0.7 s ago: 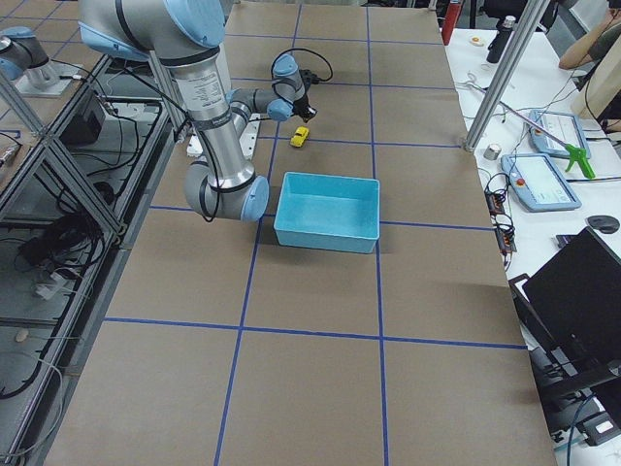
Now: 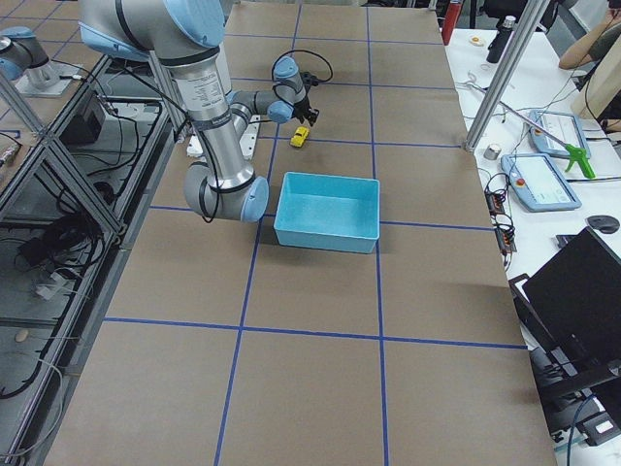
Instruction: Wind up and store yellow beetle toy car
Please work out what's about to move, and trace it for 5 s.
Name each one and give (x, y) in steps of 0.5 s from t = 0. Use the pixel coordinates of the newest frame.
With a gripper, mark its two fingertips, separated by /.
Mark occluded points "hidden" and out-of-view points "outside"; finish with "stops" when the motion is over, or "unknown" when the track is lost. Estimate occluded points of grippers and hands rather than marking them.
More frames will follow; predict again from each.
yellow beetle toy car: (300, 137) (300, 137) (300, 137) (299, 137) (298, 136) (301, 124) (311, 115) (326, 127) (334, 160) (339, 202) (331, 212)
robot's right gripper: (306, 124)/(312, 125) (300, 125)/(319, 129) (298, 128)/(316, 132) (294, 129)/(312, 133) (297, 132)/(309, 135) (298, 121)/(307, 123) (313, 103)/(323, 106) (326, 124)/(339, 126) (331, 166)/(344, 167) (334, 196)/(347, 198) (327, 205)/(339, 208)

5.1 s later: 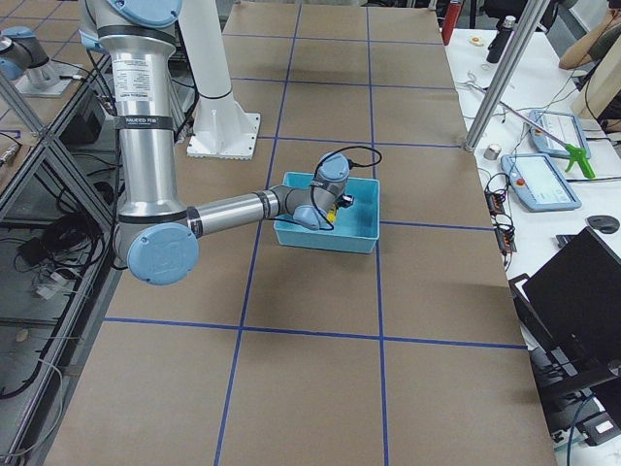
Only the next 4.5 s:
robot's right gripper: (325, 204)/(337, 207) (315, 198)/(333, 203) (307, 189)/(332, 197) (333, 186)/(356, 204) (352, 225)/(358, 255) (336, 272)/(331, 305) (336, 279)/(328, 312) stops

